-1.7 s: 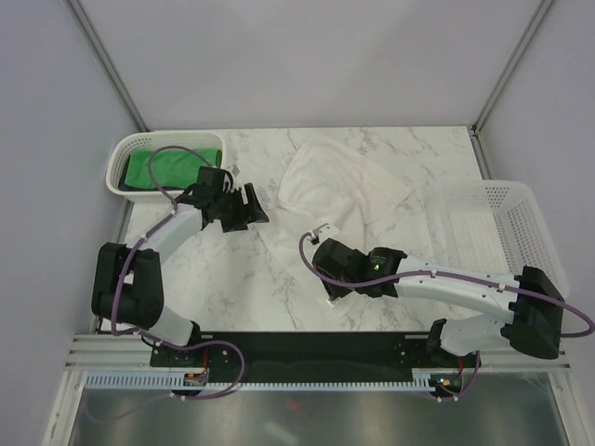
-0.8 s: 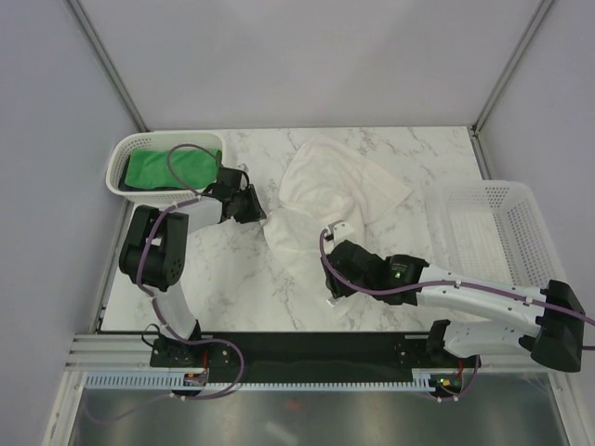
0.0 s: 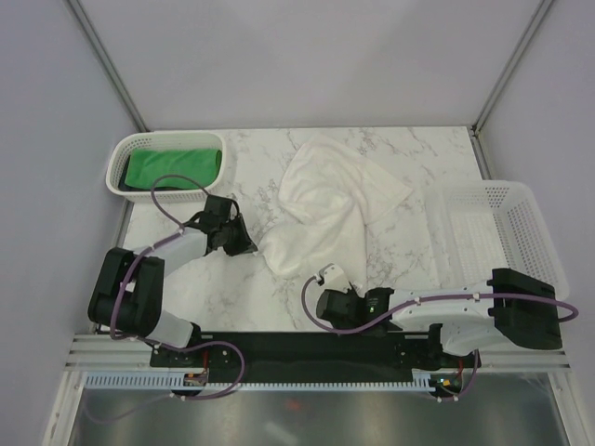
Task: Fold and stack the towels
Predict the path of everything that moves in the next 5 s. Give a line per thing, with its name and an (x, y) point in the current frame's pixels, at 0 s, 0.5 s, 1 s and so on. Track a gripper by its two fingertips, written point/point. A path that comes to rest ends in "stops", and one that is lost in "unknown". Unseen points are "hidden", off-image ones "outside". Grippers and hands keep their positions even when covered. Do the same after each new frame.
white towel: (328, 207) (329, 207) (330, 204) (332, 204) (335, 204) (336, 203) (336, 203) (335, 201) (335, 201) (335, 198) (334, 188)
robot's left gripper: (256, 248)/(256, 248) (252, 254)/(252, 254) (251, 218)/(266, 219) (274, 230)/(280, 246) (280, 271)/(283, 291) (275, 261)/(279, 279) (275, 273)/(275, 273) (280, 260)/(280, 260) (279, 254)/(279, 254) (277, 251)/(277, 251) (262, 200)/(262, 200)
robot's right gripper: (336, 322)/(348, 313) (344, 316)/(345, 316) (352, 261)/(352, 261) (374, 228)/(374, 228) (369, 225)/(369, 225) (371, 224)/(371, 224) (373, 231)/(373, 231) (361, 252)/(366, 252) (366, 262)/(375, 262) (374, 261)/(374, 261) (395, 212)/(395, 212)

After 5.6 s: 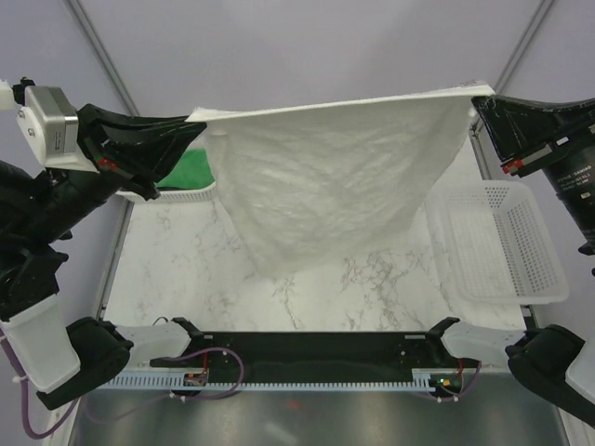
white towel: (333, 173) (336, 214) (337, 204) (347, 203) (352, 194) (340, 176) (332, 158) (327, 147) (328, 166) (329, 194) (330, 203)
robot's left gripper: (203, 116)/(203, 116) (233, 131)/(233, 131) (170, 141)/(170, 141) (179, 105)/(179, 105) (151, 117)/(151, 117) (178, 46)/(178, 46) (238, 24)/(238, 24) (252, 28)/(252, 28) (263, 68)/(263, 68) (268, 126)/(268, 126) (275, 170)/(275, 170)
robot's right gripper: (477, 90)/(477, 90) (440, 124)/(440, 124) (528, 116)/(528, 116) (548, 78)/(548, 78) (575, 102)/(575, 102) (513, 29)/(513, 29) (394, 13)/(394, 13) (395, 21)/(395, 21) (392, 61)/(392, 61) (390, 123)/(390, 123) (395, 176)/(395, 176)

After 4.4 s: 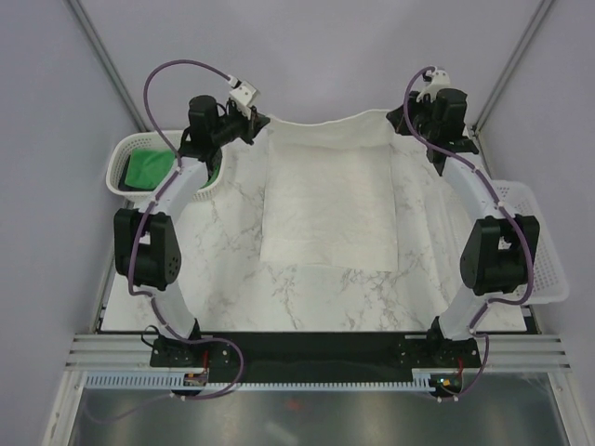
white towel: (329, 192) (330, 202) (330, 209) (330, 213) (330, 216) (331, 218) stops
robot's left gripper: (268, 119)/(268, 119) (273, 165)/(273, 165) (275, 208)/(275, 208) (272, 225)/(272, 225) (268, 208)/(268, 208) (265, 244)/(265, 244) (271, 258)/(271, 258) (260, 255)/(262, 260) (257, 237)/(266, 246) (266, 246)/(276, 250) (261, 253)/(272, 255)
robot's right gripper: (390, 115)/(390, 115) (394, 169)/(394, 169) (394, 217)/(394, 217) (390, 235)/(390, 235) (402, 210)/(402, 210) (394, 242)/(394, 242) (391, 265)/(391, 265) (388, 259)/(396, 262) (393, 251)/(400, 255) (394, 265)/(400, 271) (394, 271)/(398, 281)

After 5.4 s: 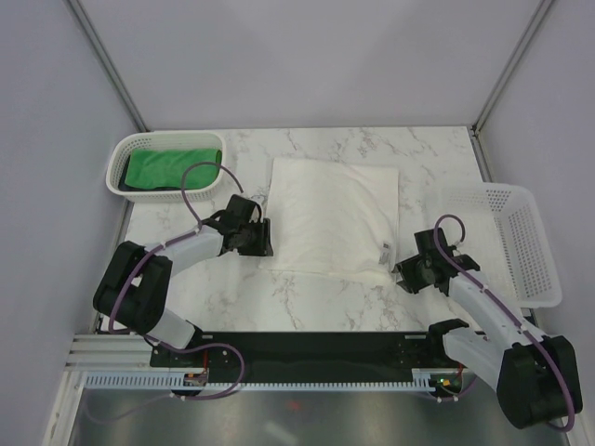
robot's left gripper: (261, 252)/(272, 253) (261, 252)/(272, 252) (261, 252)/(272, 252) (261, 252)/(271, 252) (261, 252)/(271, 251) (258, 251)/(269, 250) (253, 217)/(265, 218) (274, 163)/(289, 166) (270, 157)/(286, 161) (270, 152)/(285, 155) (271, 161)/(285, 161)
robot's right gripper: (393, 272)/(397, 282) (402, 260)/(407, 270) (391, 268)/(394, 278) (390, 271)/(393, 281) (395, 274)/(395, 274) (394, 278)/(397, 282) (382, 233)/(394, 243) (394, 185)/(409, 191) (390, 180)/(404, 184) (392, 171)/(407, 175) (389, 170)/(401, 173)

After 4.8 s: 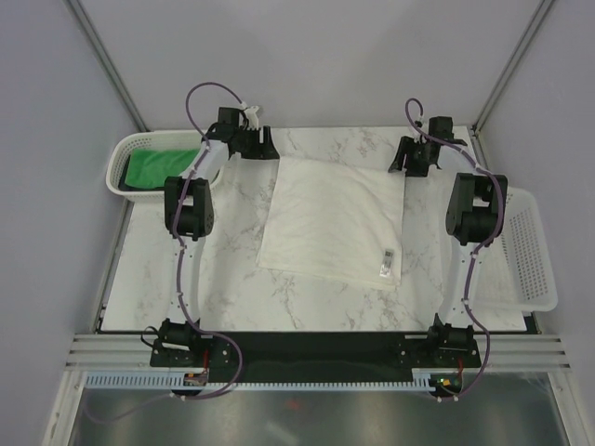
white towel: (335, 223) (335, 223) (335, 223) (335, 223) (335, 223) (335, 223) (332, 221) (329, 218) (329, 209) (331, 198) (332, 187)
robot's left gripper: (265, 157)/(280, 158) (277, 160)/(289, 160) (281, 160)/(290, 159) (281, 159)/(290, 157) (279, 158)/(287, 156) (283, 162)/(289, 160) (287, 163)/(287, 163) (275, 148)/(275, 148) (269, 138)/(269, 138) (244, 89)/(244, 89) (233, 104)/(233, 104)
robot's right gripper: (390, 171)/(404, 175) (391, 173)/(402, 176) (397, 176)/(403, 178) (398, 177)/(404, 178) (398, 177)/(403, 179) (397, 177)/(403, 178) (394, 178)/(394, 178) (386, 163)/(386, 163) (396, 135)/(396, 135) (434, 97)/(434, 97) (449, 107)/(449, 107)

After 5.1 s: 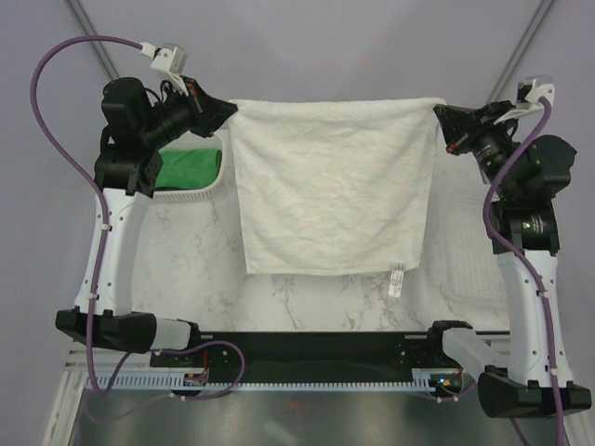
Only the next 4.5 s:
white towel: (333, 184) (332, 146) (327, 188) (323, 207) (322, 207) (321, 213) (321, 230) stops
robot's left gripper: (235, 105)/(235, 105) (242, 113)/(242, 113) (227, 128)/(227, 128) (255, 153)/(255, 153) (261, 143)/(261, 143) (259, 167)/(259, 167) (254, 194)/(254, 194) (253, 222)/(253, 222) (249, 228)/(254, 227) (237, 226)/(251, 220)
robot's right gripper: (441, 105)/(441, 105) (425, 117)/(425, 117) (437, 132)/(437, 132) (393, 156)/(393, 156) (381, 145)/(381, 145) (387, 167)/(387, 167) (390, 205)/(390, 205) (390, 234)/(390, 234) (388, 231)/(404, 239) (382, 243)/(398, 260)

